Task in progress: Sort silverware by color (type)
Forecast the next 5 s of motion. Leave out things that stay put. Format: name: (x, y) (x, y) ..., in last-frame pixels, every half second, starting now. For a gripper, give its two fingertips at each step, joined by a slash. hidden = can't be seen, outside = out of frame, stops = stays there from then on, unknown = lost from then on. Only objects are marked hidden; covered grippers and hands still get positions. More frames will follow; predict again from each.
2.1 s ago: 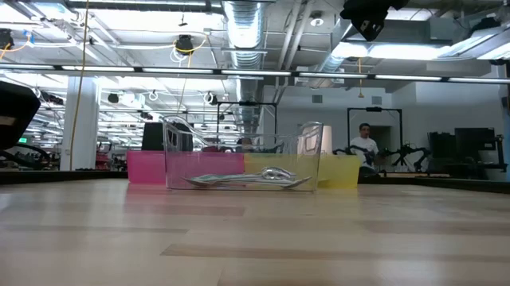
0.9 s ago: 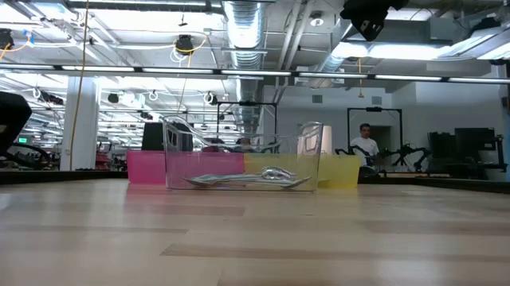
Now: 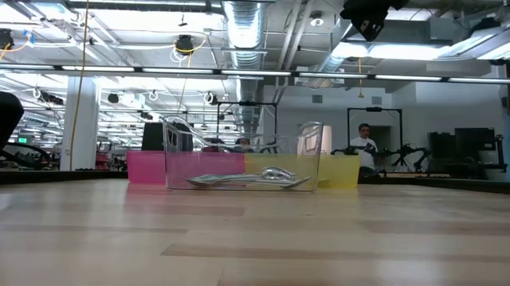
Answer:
metal spoon with orange handle: hidden (6, 176) (57, 91) (96, 78) (127, 52) (142, 47) (153, 45) (160, 54) (164, 60) (167, 59) (168, 56)
robot's left gripper: outside outside (54, 90)/(49, 89) (97, 84)/(94, 84) (132, 48)/(130, 47) (146, 44)/(145, 43) (155, 46)/(154, 45) (162, 50)/(161, 49) (168, 57)/(167, 57) stops
robot's right gripper: (345, 7)/(342, 15) (343, 7)/(340, 14) (323, 3)/(322, 9) outside outside/(305, 3) (292, 16)/(292, 20) (287, 19)/(287, 23) (287, 16)/(286, 20) (286, 13)/(285, 17) (285, 11)/(284, 15) outside

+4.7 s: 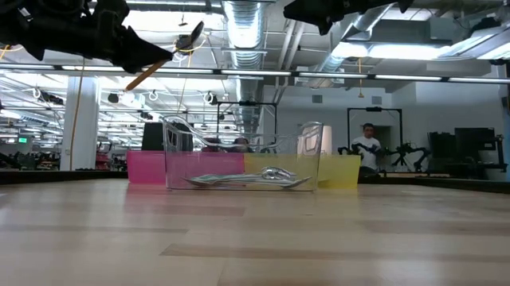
metal spoon with orange handle: (167, 57) (168, 55) (169, 54) (179, 61) (197, 68) (214, 66) (234, 68) (261, 84) (272, 119) (273, 155) (273, 170)
robot's left gripper: (171, 57)/(171, 57) (171, 57)/(171, 56) (172, 54)/(172, 53) (182, 59)/(182, 58) (197, 67)/(198, 66) (216, 65)/(216, 64) (234, 66)/(234, 65) (273, 81)/(273, 80) (288, 124)/(289, 124) (281, 136)/(287, 136) (282, 105)/(288, 102)
robot's right gripper: (285, 11)/(284, 15) outside outside (394, 6)/(394, 11) (389, 25)/(387, 30) (385, 40)/(383, 45) (385, 40)/(383, 45) (385, 43)/(382, 49) (387, 40)/(384, 45) (390, 36)/(386, 42) (390, 36)/(386, 42)

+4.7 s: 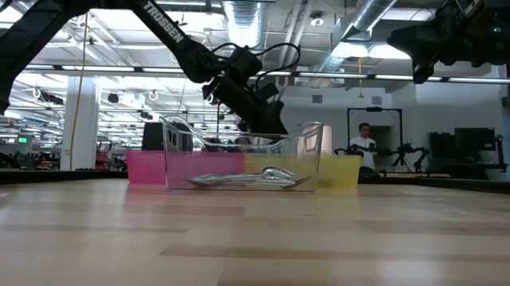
robot's left gripper: (281, 136)/(288, 136) (284, 73)/(288, 68) (233, 29)/(234, 19) (192, 28)/(190, 15) (184, 47)/(181, 35) (177, 61)/(174, 49) (177, 63)/(174, 52) (177, 65)/(174, 54) (177, 65)/(173, 54) (177, 67)/(174, 56) (177, 70)/(174, 59)
robot's right gripper: (390, 36)/(386, 42) (390, 36)/(386, 42) (390, 36)/(386, 41) (390, 36)/(386, 42) (389, 45)/(386, 50) (389, 49)/(386, 54) (389, 51)/(386, 56) (387, 66)/(385, 71) stops

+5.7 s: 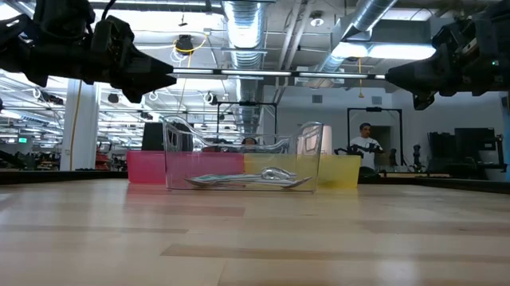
robot's left gripper: (175, 80)/(173, 70) (175, 85)/(174, 77) (167, 101)/(167, 94) (167, 104)/(166, 97) stops
robot's right gripper: (388, 75)/(385, 79) (386, 84)/(384, 88) (386, 92)/(384, 95) (386, 93)/(384, 96) (386, 96)/(384, 99) stops

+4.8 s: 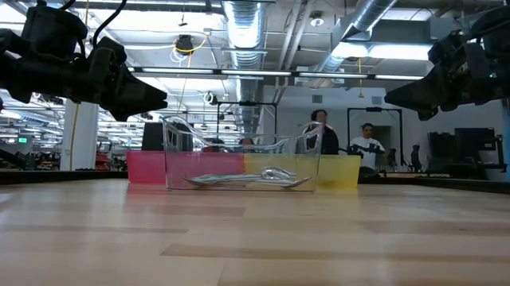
robot's left gripper: (166, 105)/(165, 98) (166, 106)/(165, 100) (165, 110)/(165, 103) (165, 110)/(164, 103) (165, 110)/(164, 104) (164, 113)/(163, 107) (161, 124)/(161, 118) (134, 167)/(134, 165) (124, 177)/(123, 176) stops
robot's right gripper: (387, 99)/(385, 102) (387, 99)/(385, 102) (387, 99)/(385, 102) (387, 99)/(385, 103) (387, 100)/(385, 103) (387, 100)/(385, 103) (385, 118)/(386, 120) stops

